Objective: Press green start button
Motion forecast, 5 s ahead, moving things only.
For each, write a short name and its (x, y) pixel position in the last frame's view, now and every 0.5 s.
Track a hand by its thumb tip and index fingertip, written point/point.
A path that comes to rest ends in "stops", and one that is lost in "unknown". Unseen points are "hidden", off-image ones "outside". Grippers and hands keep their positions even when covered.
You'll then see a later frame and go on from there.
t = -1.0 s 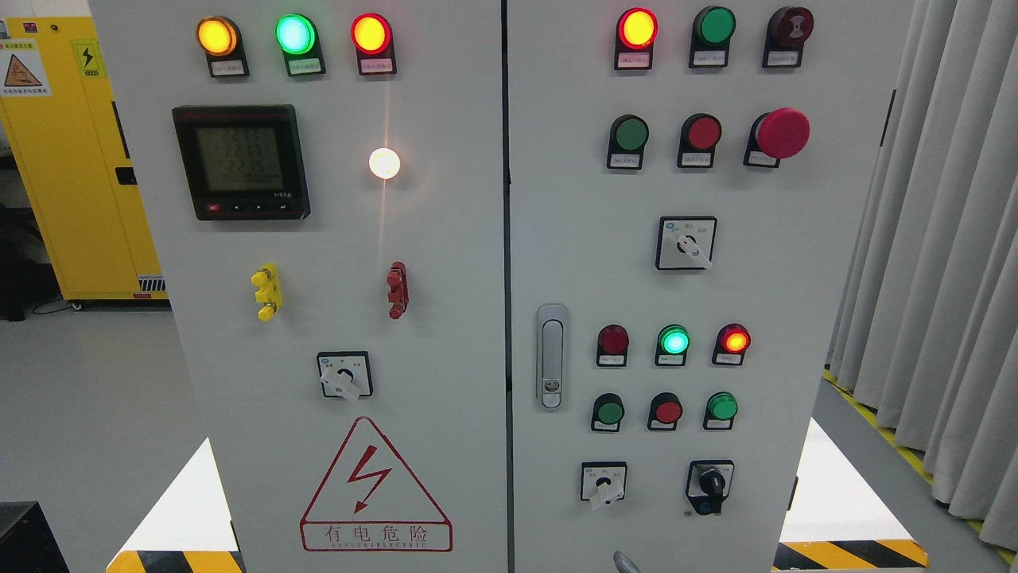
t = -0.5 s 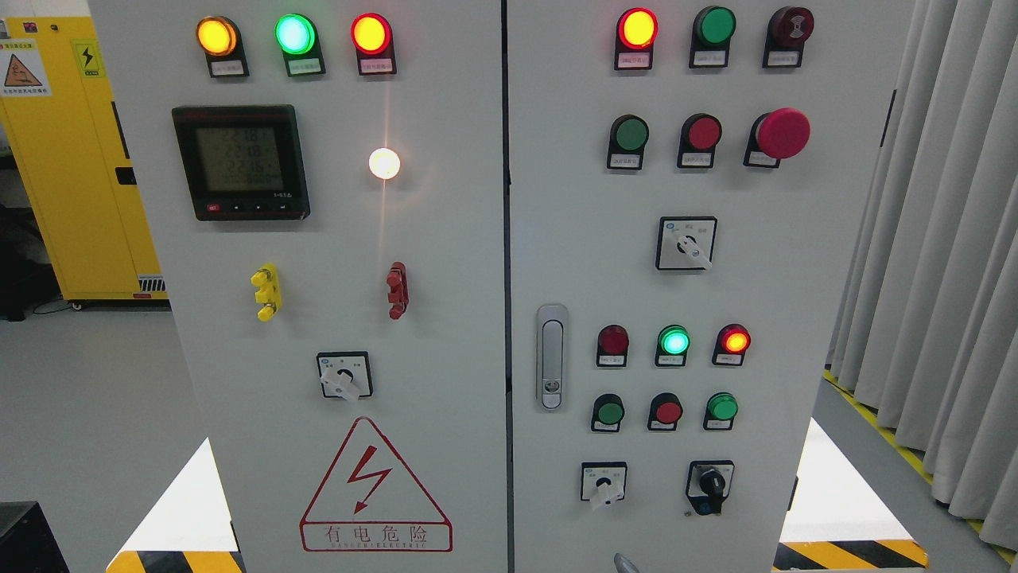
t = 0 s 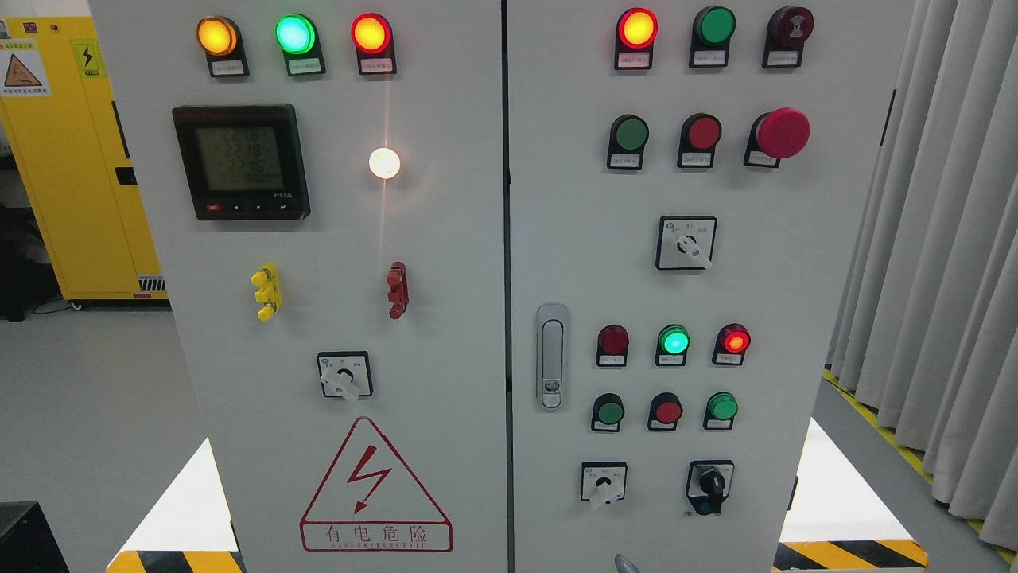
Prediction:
robot hand: (616, 571)/(617, 557) (617, 571)/(619, 552) (617, 571)/(620, 548) (616, 571)/(611, 516) (622, 538)/(618, 458) (628, 500)/(620, 422) (628, 494)/(619, 418) (628, 490)/(619, 416) (626, 487)/(618, 415) stops

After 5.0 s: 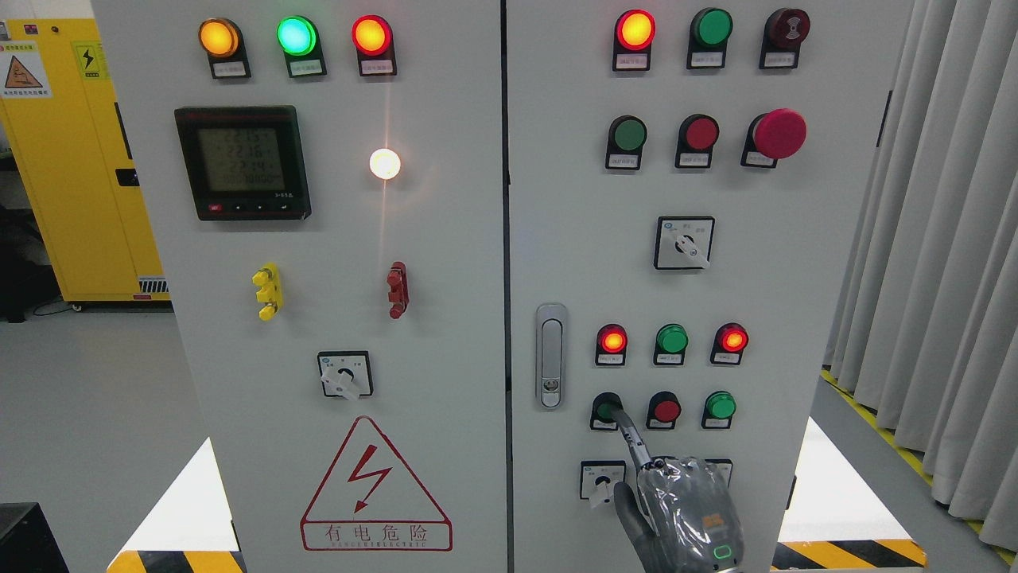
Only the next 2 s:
robot hand: (620, 482)/(612, 411) (622, 489)/(616, 417) (621, 503)/(625, 429) (620, 517)/(635, 440) (619, 532)/(644, 452)

